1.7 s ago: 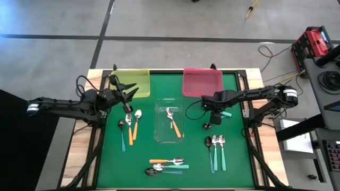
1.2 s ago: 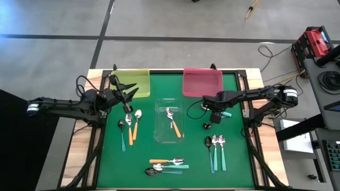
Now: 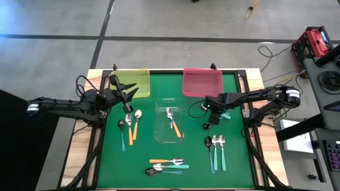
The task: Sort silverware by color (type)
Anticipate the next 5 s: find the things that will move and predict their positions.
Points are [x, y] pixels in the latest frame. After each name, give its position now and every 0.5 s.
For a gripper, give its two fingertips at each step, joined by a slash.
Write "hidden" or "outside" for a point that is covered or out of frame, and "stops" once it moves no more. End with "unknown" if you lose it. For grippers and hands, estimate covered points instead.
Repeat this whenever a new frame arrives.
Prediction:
silver spoon with teal handle: [216, 111] [215, 111] [209, 110] [197, 103] [196, 89] [199, 78] stops
robot's right gripper: [214, 113]/[215, 111] [212, 112]/[213, 111] [206, 111]/[206, 110] [194, 104]/[195, 103] [191, 91]/[191, 90] [199, 78]/[199, 77] stops

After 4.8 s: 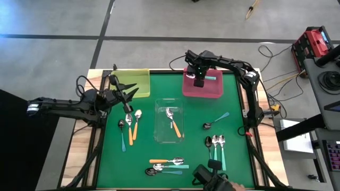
robot's left gripper: [137, 84]/[138, 87] [137, 84]/[138, 87] [136, 83]/[138, 86] [136, 82]/[138, 85] [136, 82]/[138, 85] [136, 82]/[138, 85] [136, 82]/[138, 85] [138, 83]/[139, 86] [149, 106]/[149, 108] [147, 127]/[147, 129] [137, 137]/[139, 139]
robot's right gripper: [200, 78]/[200, 77] [200, 79]/[200, 79] [199, 78]/[199, 78] [199, 78]/[199, 77] [199, 79]/[199, 79] [198, 80]/[199, 78] [199, 79]/[200, 77] [194, 76]/[194, 75] [189, 88]/[190, 88] [192, 92]/[192, 92] [193, 95]/[193, 94]

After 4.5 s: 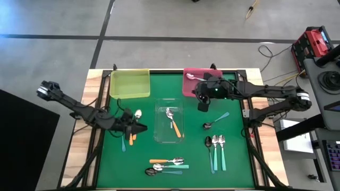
black spoon with blue handle: [122, 135] [122, 135] [122, 135] [122, 135] [122, 135] [122, 135] [122, 135] [123, 135] [126, 129] [129, 123] [136, 121]
robot's left gripper: [147, 127]/[147, 129] [137, 137]/[139, 139] [119, 136]/[122, 137] [118, 133]/[121, 134] [119, 132]/[122, 132] [119, 129]/[124, 131] [119, 129]/[124, 131] [121, 130]/[124, 131] [122, 129]/[122, 129] [132, 118]/[132, 118] [145, 121]/[145, 121]
robot's right gripper: [192, 92]/[192, 92] [193, 95]/[193, 94] [191, 93]/[191, 93] [190, 93]/[190, 92] [190, 93]/[190, 93] [190, 94]/[190, 93] [190, 94]/[190, 93] [190, 94]/[190, 93] [190, 94]/[190, 93] [190, 93]/[190, 93] [184, 99]/[184, 99]

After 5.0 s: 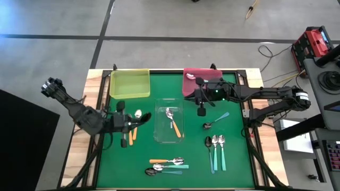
black spoon with blue handle: [136, 121] [142, 118] [150, 114] [158, 110] [164, 108] [166, 107] [165, 103] [165, 94] [168, 81] [172, 80] [176, 79]
robot's left gripper: [145, 121]/[145, 121] [154, 117]/[154, 117] [158, 111]/[158, 111] [160, 110]/[160, 110] [164, 109]/[164, 109] [164, 108]/[164, 108] [162, 102]/[164, 107] [154, 93]/[160, 102] [148, 88]/[154, 96] [147, 81]/[151, 89] [145, 83]/[148, 92]
robot's right gripper: [184, 99]/[184, 99] [171, 100]/[171, 100] [163, 110]/[162, 110] [159, 116]/[157, 110] [157, 117]/[155, 110] [156, 113]/[156, 113] [155, 108]/[155, 108] [161, 91]/[161, 91] [176, 72]/[176, 72] [185, 69]/[185, 69] [187, 70]/[187, 70]

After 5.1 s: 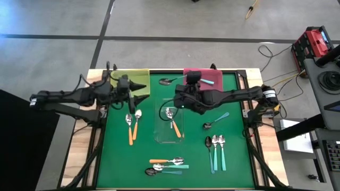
black spoon with blue handle: [177, 79] [181, 82] [184, 85] [184, 85] [184, 85] [185, 86] [186, 88] [185, 88] [183, 85] [173, 81] [159, 79]
robot's left gripper: [146, 86]/[149, 94] [155, 95]/[156, 103] [165, 90]/[166, 94] [171, 90]/[172, 92] [172, 91]/[172, 91] [172, 90]/[172, 90] [172, 89]/[172, 89] [171, 88]/[171, 88] [169, 81]/[169, 81] [163, 74]/[163, 74] [143, 74]/[143, 74]
robot's right gripper: [190, 71]/[190, 71] [198, 76]/[198, 76] [195, 77]/[195, 77] [195, 77]/[195, 77] [195, 77]/[195, 77] [194, 79]/[194, 78] [194, 80]/[194, 78] [194, 80]/[194, 78] [193, 80]/[195, 77] [193, 80]/[195, 78] [194, 76]/[197, 74]

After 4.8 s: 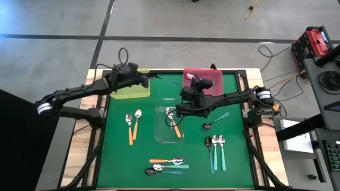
black spoon with blue handle: [164, 79] [153, 78] [143, 77] [132, 74] [130, 75] [132, 79] [133, 80] [134, 80] [135, 79] [133, 79] [132, 80]
robot's left gripper: [151, 74]/[151, 74] [138, 74]/[138, 74] [134, 73]/[134, 73] [125, 71]/[125, 71] [120, 72]/[120, 72] [120, 75]/[120, 75] [125, 77]/[125, 77] stops
robot's right gripper: [193, 78]/[196, 75] [195, 74]/[198, 72] [195, 74]/[198, 72] [195, 74]/[198, 72] [195, 74]/[198, 72] [195, 76]/[198, 74] [208, 72]/[211, 70] [212, 73]/[214, 73] [169, 98]/[170, 97] [164, 107]/[164, 105] [186, 101]/[186, 99]

